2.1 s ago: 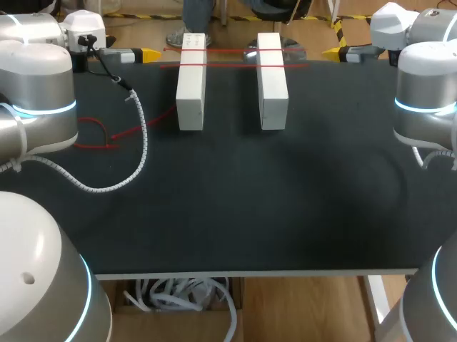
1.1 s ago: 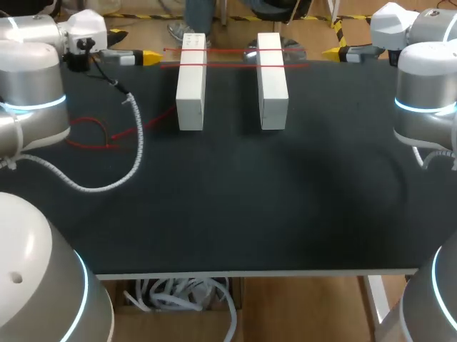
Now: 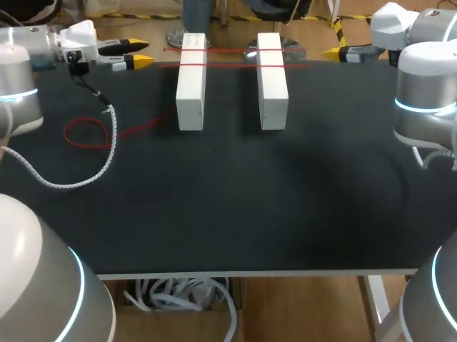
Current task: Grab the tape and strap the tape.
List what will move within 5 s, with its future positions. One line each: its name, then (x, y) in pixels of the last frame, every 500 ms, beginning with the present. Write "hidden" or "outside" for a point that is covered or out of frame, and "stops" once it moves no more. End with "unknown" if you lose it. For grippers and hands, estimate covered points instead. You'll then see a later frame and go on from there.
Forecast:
robot's left gripper: (145, 51) (148, 55) (151, 58) (157, 62) (158, 65) stops

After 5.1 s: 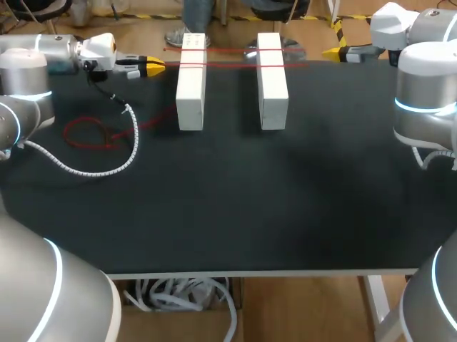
red cable tie: (233, 65) (230, 54) (230, 34) (255, 8) (272, 2) (293, 2) (312, 2) (313, 2) (309, 2) (310, 2) (314, 2)
robot's left gripper: (160, 64) (153, 43) (158, 9) outside outside outside stops

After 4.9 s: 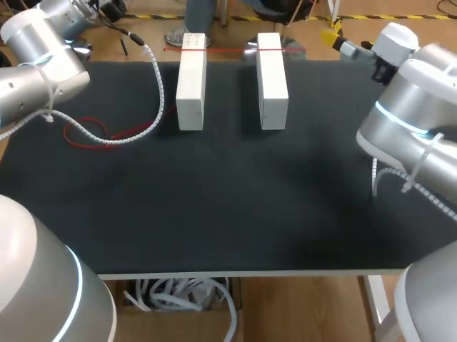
robot's right gripper: (344, 39) (332, 35) (327, 8) outside outside outside outside outside outside outside outside

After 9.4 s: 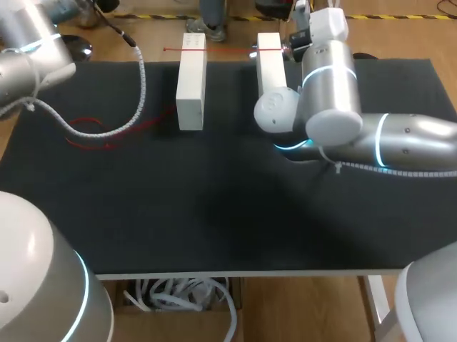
red cable tie: hidden hidden hidden (258, 2) (252, 4) (245, 6) (242, 9) (245, 8) (246, 6) (244, 9) (242, 11)

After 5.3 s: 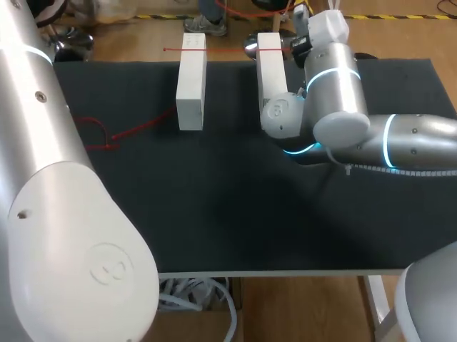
red cable tie: (241, 12) (241, 13) (239, 13) (233, 12) (228, 12) (226, 9) (221, 5) (217, 5) (215, 5) (213, 4) hidden
robot's right gripper: (303, 2) outside outside outside outside outside outside outside outside outside outside

